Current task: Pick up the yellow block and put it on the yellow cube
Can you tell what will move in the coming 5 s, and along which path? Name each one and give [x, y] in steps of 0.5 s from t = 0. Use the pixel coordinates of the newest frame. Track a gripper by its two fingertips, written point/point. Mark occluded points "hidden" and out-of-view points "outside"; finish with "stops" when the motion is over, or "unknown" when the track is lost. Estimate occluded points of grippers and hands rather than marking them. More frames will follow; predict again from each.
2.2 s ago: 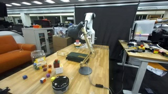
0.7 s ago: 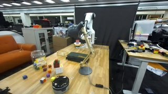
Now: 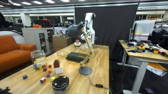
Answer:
gripper: outside [8, 44]/outside [10, 46]/[1, 45] [13, 44]/[3, 43] [11, 51]/outside [11, 50]/outside [13, 56]/[2, 56] [17, 61]/[6, 60] [17, 61]/[6, 60] [19, 66]/[10, 64] [20, 67]/[11, 65]

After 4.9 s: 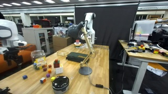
blue block: [25, 77] [25, 77] [25, 77] [25, 77] [25, 77] [25, 77] [25, 77] [25, 77] [25, 77] [26, 75] [29, 71]
gripper: [20, 67]/[11, 65] [20, 68]/[11, 66] [20, 73]/[13, 70] [21, 73]/[14, 71] [24, 76]/[17, 73] [26, 78]/[20, 75] [26, 78]/[19, 76] [27, 77]/[20, 75] [27, 77]/[23, 76] [26, 76]/[24, 75] [29, 72]/[27, 71]

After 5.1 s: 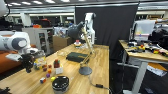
blue block: [29, 71] [34, 68] [35, 68] [38, 67] [45, 67] [49, 69] [49, 69] [49, 70] [49, 71] stops
gripper: [30, 71]/[28, 71] [35, 68]/[34, 67] [35, 68]/[34, 67] [38, 67]/[37, 66] [45, 68]/[44, 67] [49, 70]/[49, 68] [49, 70]/[49, 68] [50, 71]/[50, 70] [50, 73]/[49, 71] stops

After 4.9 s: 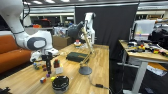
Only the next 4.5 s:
blue block: [49, 72] [49, 73] [49, 74] [52, 75] [53, 76] stops
gripper: [50, 73]/[49, 72] [50, 75]/[50, 73] [50, 75]/[50, 74] [52, 77]/[52, 75] [53, 78]/[54, 76] [52, 78]/[52, 76] [52, 78]/[52, 76] [52, 78]/[52, 76] [53, 79]/[53, 76] [54, 80]/[54, 74]

